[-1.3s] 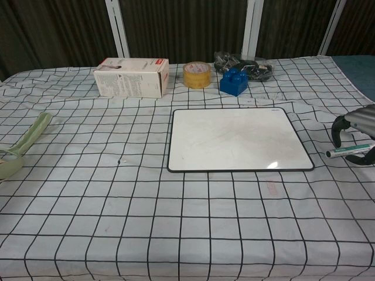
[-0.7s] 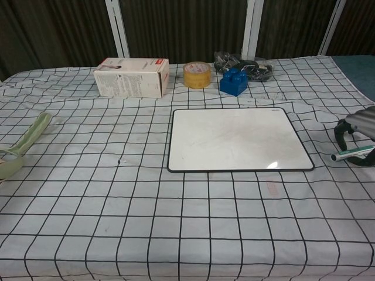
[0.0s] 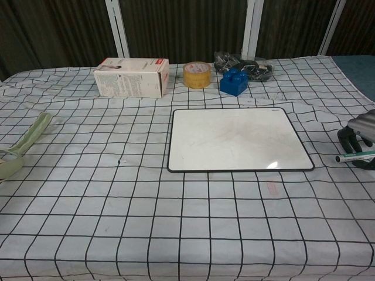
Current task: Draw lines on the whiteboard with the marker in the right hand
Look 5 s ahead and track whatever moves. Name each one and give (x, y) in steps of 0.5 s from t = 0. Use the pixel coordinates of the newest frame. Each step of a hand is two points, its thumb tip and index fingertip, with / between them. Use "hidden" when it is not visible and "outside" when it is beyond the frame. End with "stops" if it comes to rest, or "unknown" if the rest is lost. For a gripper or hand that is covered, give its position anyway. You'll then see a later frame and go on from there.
green and white marker: (362, 156) (358, 154) (295, 130) (237, 108) (239, 111) (242, 119) (257, 136) (261, 132) (256, 126) (252, 126) (251, 129)
right robot hand: (353, 162)/(350, 153) (348, 158)/(346, 150) (285, 128)/(287, 121) (227, 101)/(233, 95) (228, 103)/(234, 97) (231, 113)/(235, 108) (243, 132)/(246, 125) (248, 126)/(251, 120) (243, 120)/(247, 115) (239, 121)/(243, 115) (239, 124)/(243, 118)

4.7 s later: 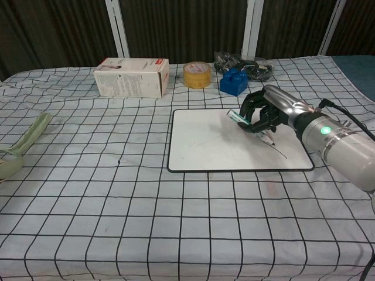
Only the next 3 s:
green and white marker: (251, 128) (252, 129) (259, 128) (279, 118) (305, 100) (355, 137) (365, 152)
right robot hand: (238, 124)/(242, 118) (239, 124)/(243, 118) (246, 124)/(249, 118) (266, 116)/(269, 110) (294, 100)/(296, 93) (347, 141)/(345, 132) (369, 132)/(348, 117)

